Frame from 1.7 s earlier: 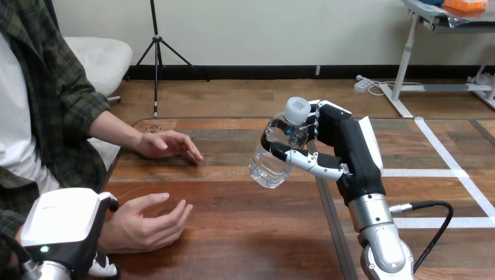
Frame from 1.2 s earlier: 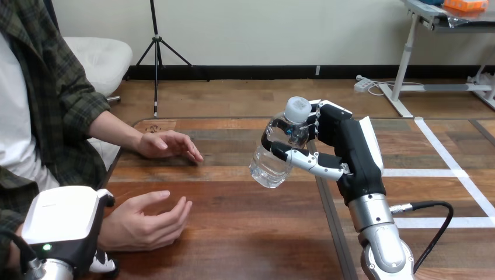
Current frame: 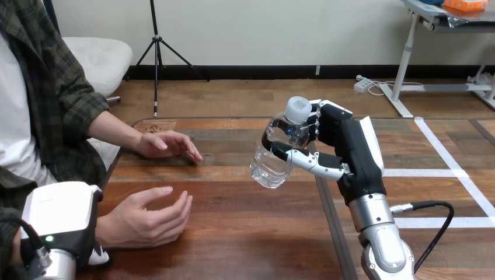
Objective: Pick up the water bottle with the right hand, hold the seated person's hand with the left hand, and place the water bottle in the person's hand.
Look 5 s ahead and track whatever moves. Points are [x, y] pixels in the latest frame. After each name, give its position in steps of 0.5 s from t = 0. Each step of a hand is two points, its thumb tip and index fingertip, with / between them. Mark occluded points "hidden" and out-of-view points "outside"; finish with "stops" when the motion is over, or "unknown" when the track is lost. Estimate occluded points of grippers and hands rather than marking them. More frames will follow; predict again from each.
left robot hand: [106, 258]/[99, 206] [105, 258]/[99, 211] [104, 259]/[99, 215] [105, 258]/[100, 215] [107, 256]/[102, 214] [112, 253]/[105, 213] [118, 250]/[108, 212] [123, 247]/[111, 209] [127, 245]/[114, 207] [134, 244]/[119, 205] [147, 243]/[129, 202]
human hand (nearer, person's right) on the left: [172, 190]/[186, 192] [172, 189]/[186, 190] [173, 191]/[185, 192] [172, 192]/[185, 194] [172, 189]/[186, 193] [173, 186]/[186, 189] [173, 182]/[186, 185] [171, 176]/[187, 181] stops

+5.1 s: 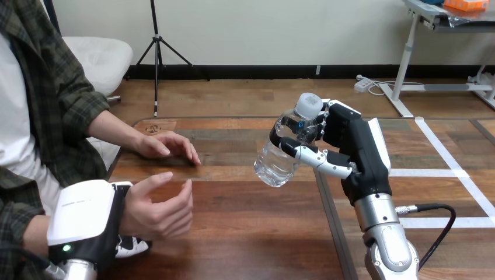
left robot hand: [149, 243]/[131, 201] [160, 234]/[139, 194] [166, 232]/[145, 192] [172, 229]/[152, 190] [179, 226]/[158, 186] [185, 224]/[164, 183] [196, 220]/[176, 179] [207, 219]/[187, 178] [216, 217]/[195, 176] [219, 215]/[200, 174] [225, 215]/[208, 173]
human hand (nearer, person's right) on the left: [172, 175]/[190, 179] [177, 166]/[197, 170] [182, 165]/[203, 167] [187, 164]/[209, 165] [192, 163]/[213, 162] [197, 162]/[217, 159] [206, 160]/[225, 155] [217, 161]/[236, 154] [225, 160]/[244, 153] [230, 159]/[248, 151] [239, 159]/[255, 150]

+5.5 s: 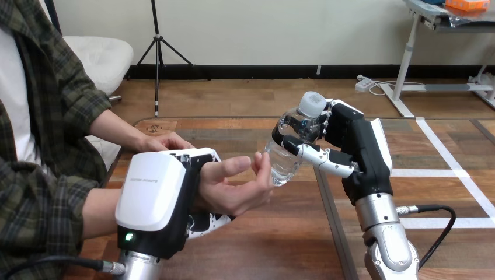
clear water bottle: [292, 141] [290, 139] [287, 138] [281, 132] [276, 126] [270, 120] [277, 125] [282, 136] [286, 146] [289, 152] [291, 157]
left robot hand: [234, 217]/[217, 174] [238, 219]/[221, 175] [241, 221]/[225, 176] [244, 223]/[228, 177] [246, 224]/[232, 177] [249, 225]/[235, 177] stops
right robot hand: [283, 142]/[275, 135] [282, 140]/[273, 134] [278, 138]/[270, 133] [272, 135]/[264, 129] [267, 131]/[259, 124] [262, 128]/[253, 120] [271, 129]/[258, 121] [276, 143]/[263, 134] [281, 153]/[268, 144] [285, 160]/[271, 151] [285, 169]/[271, 159]
human hand (nearer, person's right) on the left: [250, 162]/[266, 153] [255, 163]/[275, 158] [258, 165]/[283, 161] [261, 166]/[287, 164] [265, 168]/[291, 167] [268, 169]/[295, 170] [268, 169]/[296, 170] [268, 166]/[298, 170] [267, 164]/[301, 173] [266, 161]/[306, 179] [265, 154]/[314, 190]

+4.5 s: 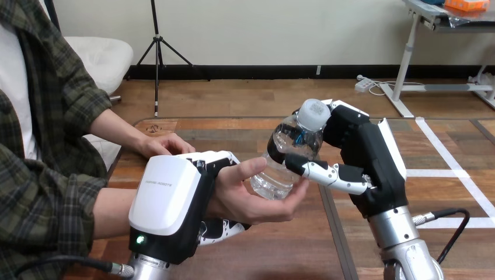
clear water bottle: [289, 152] [291, 157] [290, 162] [288, 164] [286, 166] [284, 168] [284, 167] [285, 166] [283, 165] stops
left robot hand: [250, 225]/[236, 176] [251, 225]/[234, 176] [251, 227]/[234, 176] [250, 227]/[234, 176] [249, 228]/[235, 176] [248, 229]/[236, 176] [249, 229]/[237, 175] [249, 228]/[237, 174] [256, 232]/[245, 160] [262, 236]/[252, 145] [271, 240]/[260, 132]
right robot hand: [285, 160]/[271, 151] [285, 169]/[271, 159] [285, 176]/[271, 163] [282, 178]/[267, 166] [278, 181]/[264, 169] [275, 183]/[261, 172] [276, 183]/[261, 172] [277, 183]/[261, 172] [276, 184]/[274, 141] [275, 186]/[288, 109] [274, 187]/[299, 84]
human hand (nearer, person's right) on the left: [266, 161]/[306, 179] [265, 154]/[314, 190] [264, 145]/[310, 195] [264, 142]/[306, 197] [264, 139]/[302, 200] [265, 137]/[298, 203] [265, 137]/[298, 202] [265, 137]/[299, 202] [263, 137]/[297, 203] [261, 138]/[295, 205] [258, 140]/[293, 206]

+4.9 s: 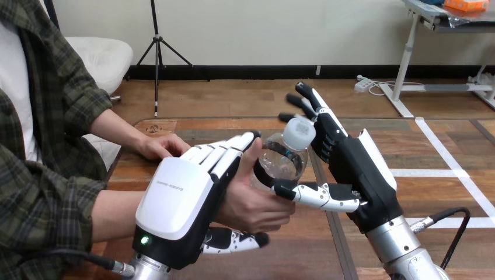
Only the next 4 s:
clear water bottle: [281, 163] [278, 165] [276, 167] [266, 174] [251, 185] [238, 194] [222, 198] [203, 194] [186, 190]
left robot hand: [268, 239]/[258, 134] [285, 246]/[267, 124] [302, 254]/[276, 115] [306, 247]/[277, 111] [301, 230]/[272, 111] [298, 213]/[273, 116] [293, 202]/[279, 126] [286, 200]/[283, 133] [272, 192]/[291, 142]
right robot hand: [274, 187]/[299, 84] [273, 187]/[300, 85] [273, 187]/[300, 85] [274, 180]/[301, 84] [278, 168]/[302, 83] [282, 160]/[299, 87] [288, 156]/[295, 94] [293, 153]/[296, 96] [296, 156]/[296, 105]
human hand (nearer, person's right) on the left: [259, 138]/[294, 206] [254, 145]/[291, 205] [249, 151]/[287, 204] [239, 161]/[278, 204] [226, 174]/[265, 206] [214, 183]/[252, 207] [203, 183]/[239, 205] [190, 177]/[223, 202] [173, 174]/[203, 202]
human hand (farther, person's left) on the right: [172, 159]/[193, 153] [172, 160]/[193, 154] [172, 161]/[193, 155] [172, 162]/[193, 158] [172, 162]/[192, 163] [172, 162]/[191, 168] [172, 162]/[191, 171] [170, 161]/[191, 170] [168, 159]/[190, 164]

